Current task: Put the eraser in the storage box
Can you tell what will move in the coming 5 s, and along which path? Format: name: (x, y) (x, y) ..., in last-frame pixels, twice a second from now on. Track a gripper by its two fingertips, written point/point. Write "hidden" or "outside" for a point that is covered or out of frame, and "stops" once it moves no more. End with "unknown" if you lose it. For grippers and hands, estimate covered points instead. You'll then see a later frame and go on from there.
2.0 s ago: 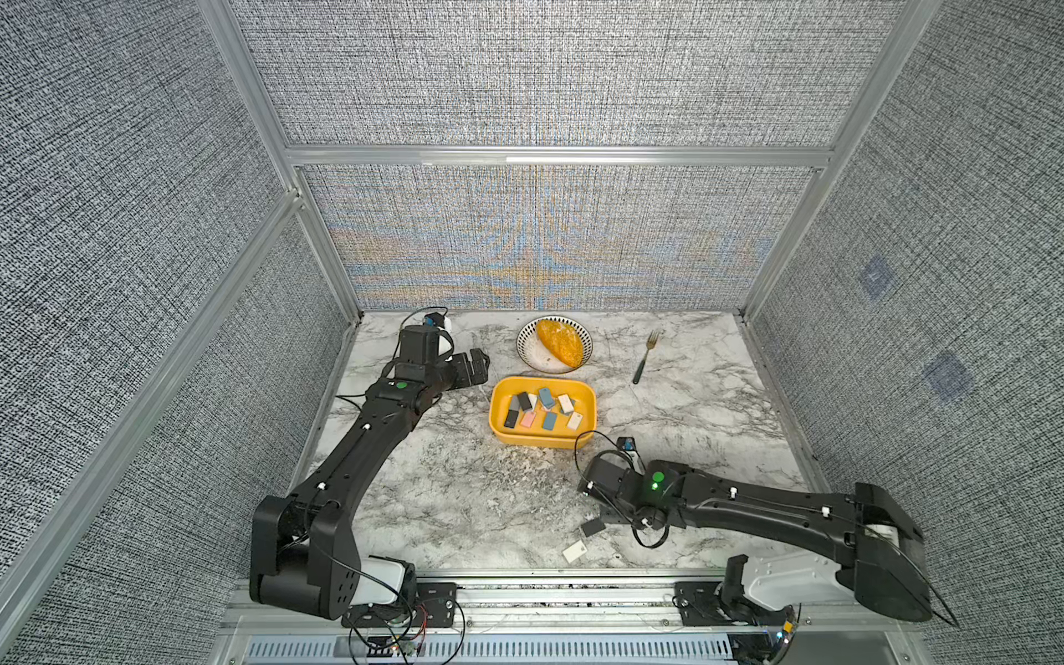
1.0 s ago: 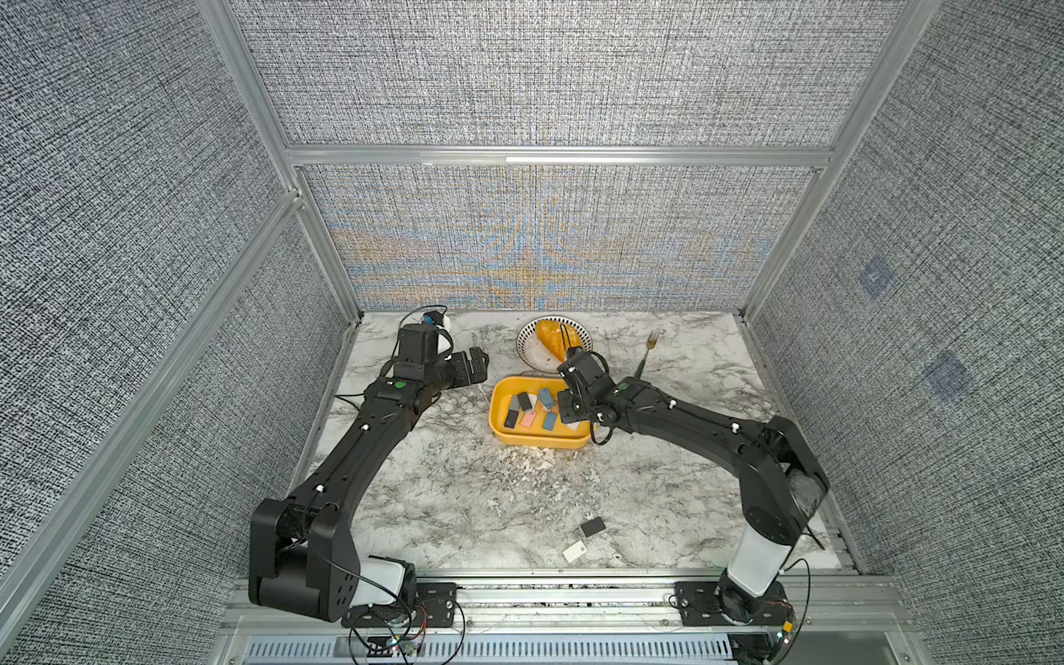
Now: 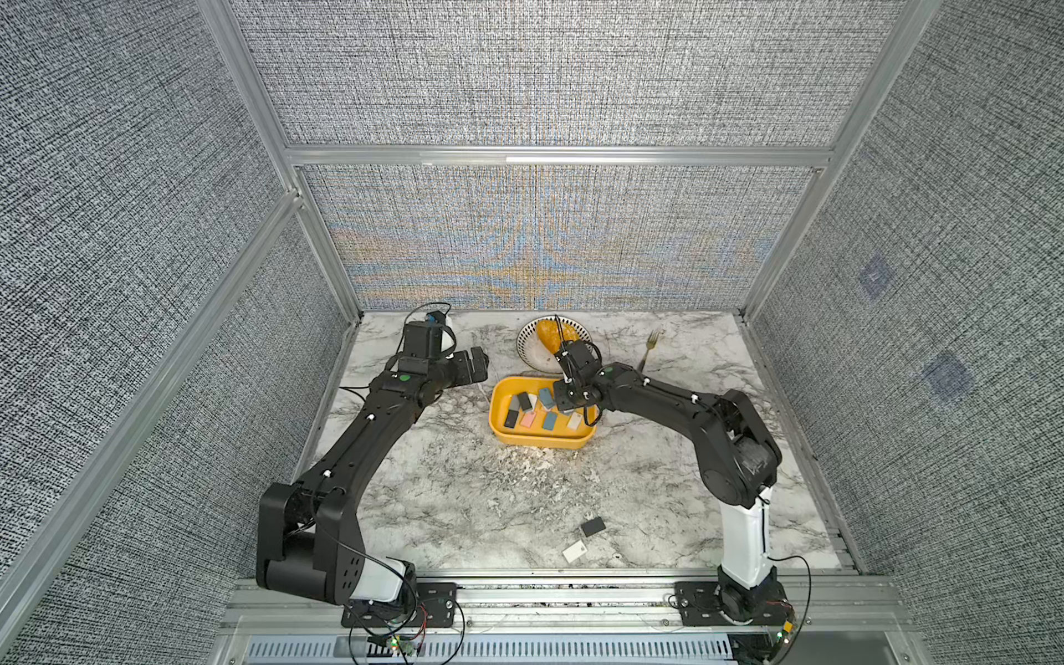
robot's right gripper: (562, 394)/(569, 393) (561, 395)/(569, 393) (557, 396)/(571, 393) (557, 391)/(578, 386) (587, 479)/(611, 472) (588, 536)/(613, 534) (577, 535)/(602, 534) (572, 523)/(596, 521) (579, 528)/(596, 524) (583, 522)/(592, 519) (552, 431)/(560, 429)

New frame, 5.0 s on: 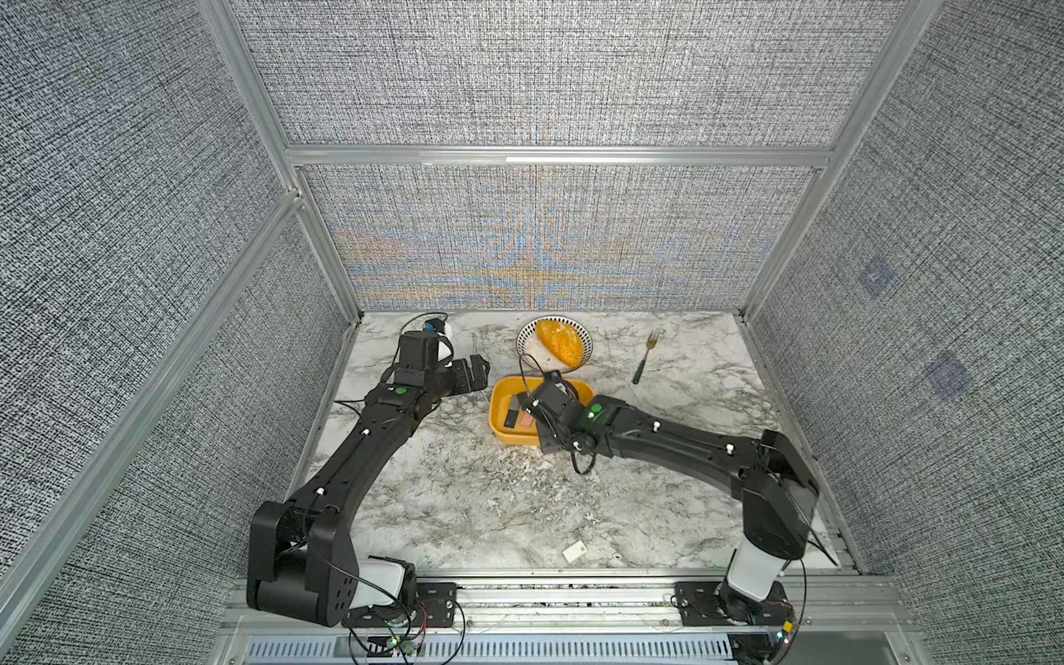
robot's right gripper: (552, 431)/(560, 429) (530, 391)/(537, 388) (525, 406)/(532, 402) (521, 417)/(527, 413) (522, 422)/(529, 417) (517, 424)/(532, 413) (528, 414)/(548, 402) (568, 511)/(593, 502) (565, 564)/(592, 560) (560, 553)/(588, 552) (545, 538)/(572, 535)

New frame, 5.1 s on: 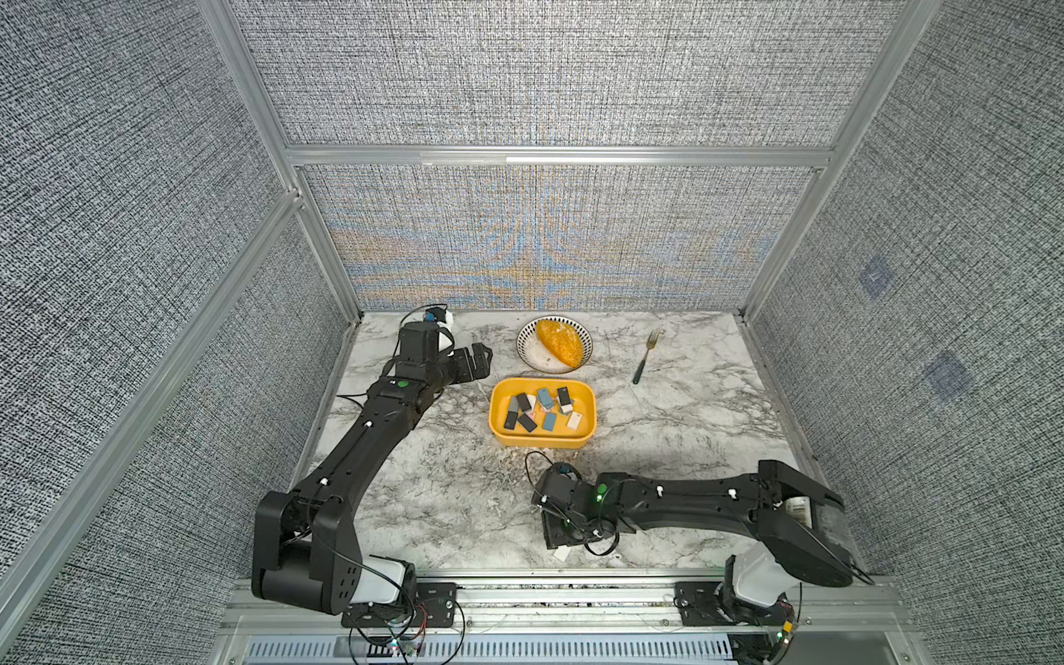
white eraser: (564, 549) hidden hidden hidden hidden hidden hidden hidden hidden hidden (542, 394)
robot's right gripper: (545, 537)/(572, 532) (555, 555)/(582, 548) (542, 549)/(569, 544) (548, 549)/(567, 542) (553, 546)/(562, 543) (555, 477)/(564, 475) (557, 401)/(565, 399) (545, 392)/(553, 390) (541, 391)/(548, 389) (537, 393)/(551, 389) (537, 387)/(559, 381)

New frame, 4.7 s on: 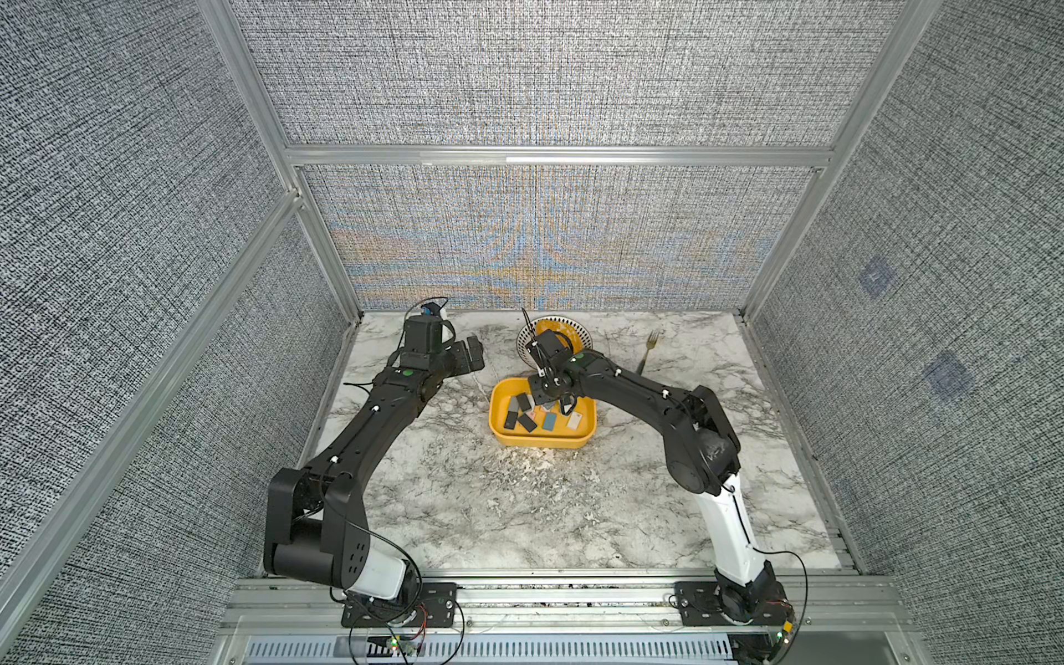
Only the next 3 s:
robot's left gripper: (442, 355)/(481, 347) (441, 353)/(480, 346) (426, 372)/(468, 368) (400, 385)/(444, 382) (389, 390)/(434, 384) (381, 411)/(425, 404) (386, 401)/(429, 396)
robot's right gripper: (535, 392)/(553, 386) (548, 387)/(574, 379) (647, 391)/(689, 391) (692, 411)/(735, 419) (685, 405)/(727, 410) stops

